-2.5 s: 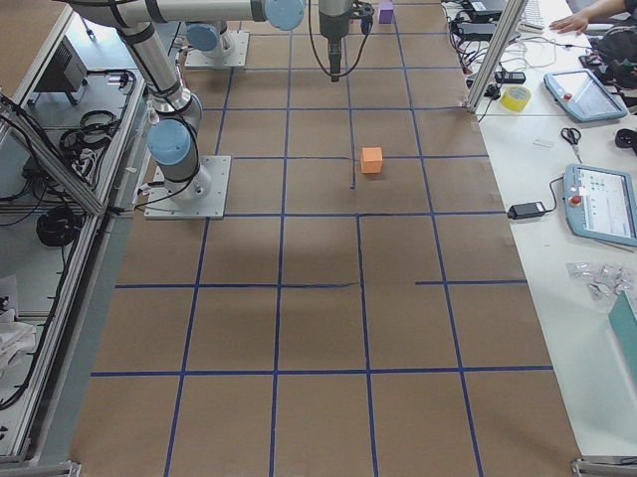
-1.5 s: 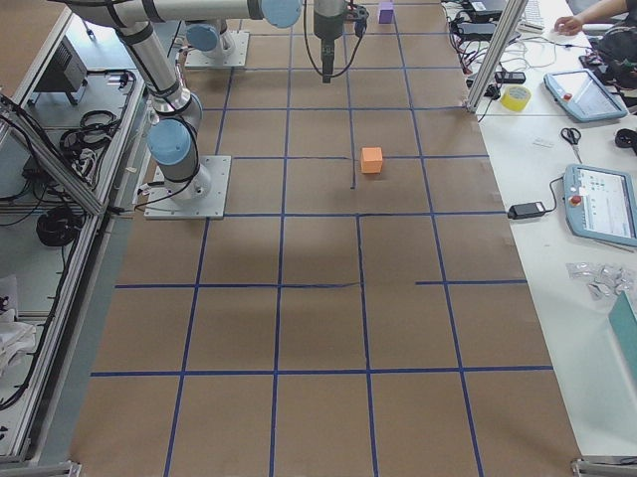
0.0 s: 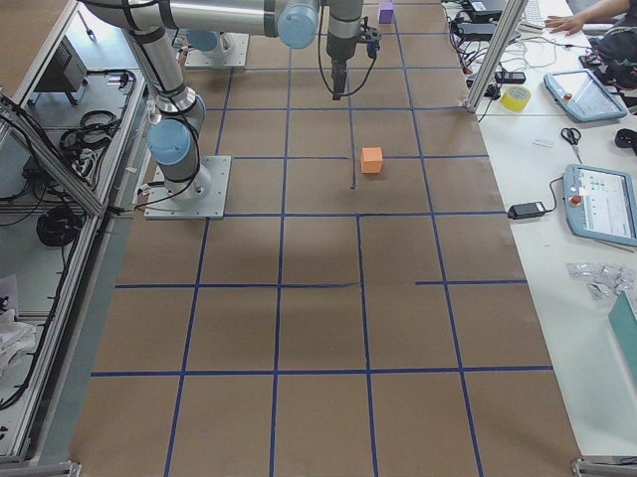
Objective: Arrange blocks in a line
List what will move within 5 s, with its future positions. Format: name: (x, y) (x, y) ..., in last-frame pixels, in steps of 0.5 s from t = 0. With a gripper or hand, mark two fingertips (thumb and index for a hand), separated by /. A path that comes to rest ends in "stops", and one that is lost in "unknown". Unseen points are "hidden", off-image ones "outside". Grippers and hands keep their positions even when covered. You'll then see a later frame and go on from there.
orange block: (371, 160) (371, 160) (371, 160) (371, 160) (371, 160) (371, 160) (374, 157) (376, 139) (378, 104) (381, 93) (383, 93)
left gripper: (336, 99)/(336, 94) (362, 122)/(362, 116) (380, 142)/(380, 134) (385, 157)/(384, 149) (384, 164)/(383, 156) (382, 168)/(381, 159) (382, 165)/(381, 156) (383, 146)/(382, 138) (383, 111)/(382, 103) (384, 100)/(383, 93) (388, 98)/(387, 91)

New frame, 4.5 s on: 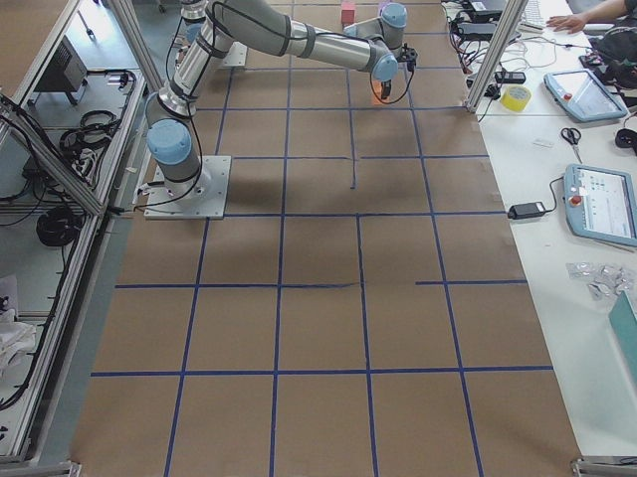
left gripper: (384, 99)/(383, 92) (388, 98)/(387, 91) (391, 97)/(390, 90) (397, 94)/(396, 87) (391, 94)/(391, 87) (371, 99)/(371, 92) (354, 101)/(354, 95) (347, 96)/(347, 90) (342, 91)/(342, 86) (339, 87)/(339, 82) (339, 85)/(339, 80)
right gripper: outside outside outside outside outside outside outside (383, 75)/(382, 68) (384, 81)/(383, 74) (386, 93)/(385, 86) (388, 87)/(387, 80)
human hand: (555, 29)/(546, 24) (561, 22)/(553, 16) (567, 15)/(559, 8) (573, 11)/(566, 3) (574, 12)/(567, 6) (568, 16)/(561, 11) (564, 20)/(557, 16) (565, 21)/(557, 17) (565, 22)/(557, 19) stops

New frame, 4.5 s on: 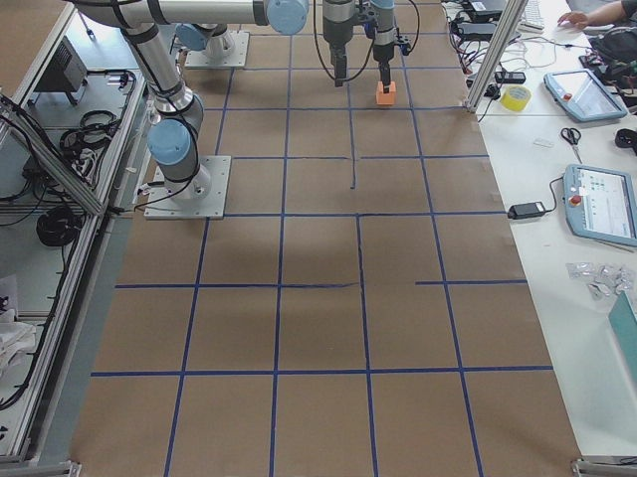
orange block: (385, 93) (388, 86) (391, 79) (386, 42) (381, 5) hidden hidden hidden hidden hidden hidden
right gripper: (386, 93)/(385, 86) (388, 87)/(387, 80) (390, 81)/(389, 74) (385, 43)/(385, 37) (380, 6)/(380, 1) outside outside outside outside outside outside

